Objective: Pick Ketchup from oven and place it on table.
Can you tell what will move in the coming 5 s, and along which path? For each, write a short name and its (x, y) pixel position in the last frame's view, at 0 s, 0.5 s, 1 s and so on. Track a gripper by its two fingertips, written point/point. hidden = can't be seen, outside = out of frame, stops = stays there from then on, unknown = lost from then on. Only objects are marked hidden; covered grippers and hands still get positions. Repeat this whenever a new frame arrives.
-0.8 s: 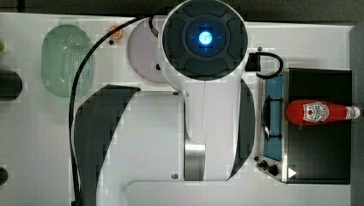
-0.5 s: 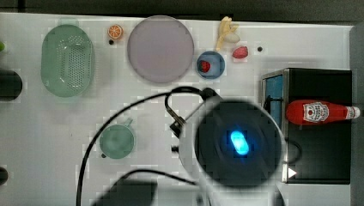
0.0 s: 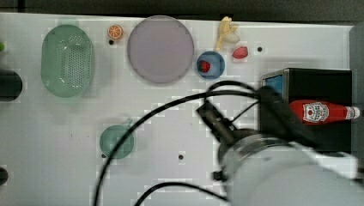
red ketchup bottle: (320, 112) (320, 112) (320, 112) (320, 112) hidden hidden hidden hidden (271, 58) (243, 73) (215, 88)
gripper: (246, 153)/(214, 115) (303, 140)/(289, 104) (334, 145)/(328, 111) (327, 128)/(327, 98) (308, 133)/(306, 106) (312, 123)/(312, 103) (318, 127)/(316, 106) (312, 111)/(306, 87) (250, 84)/(234, 59) (196, 104)/(177, 89) (196, 121)/(182, 109)

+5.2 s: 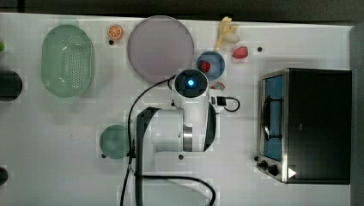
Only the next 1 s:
red ketchup bottle: (204, 94) (209, 105) (210, 111)
gripper: (199, 124)/(185, 111) (204, 135)/(188, 120) (205, 117)/(186, 99)

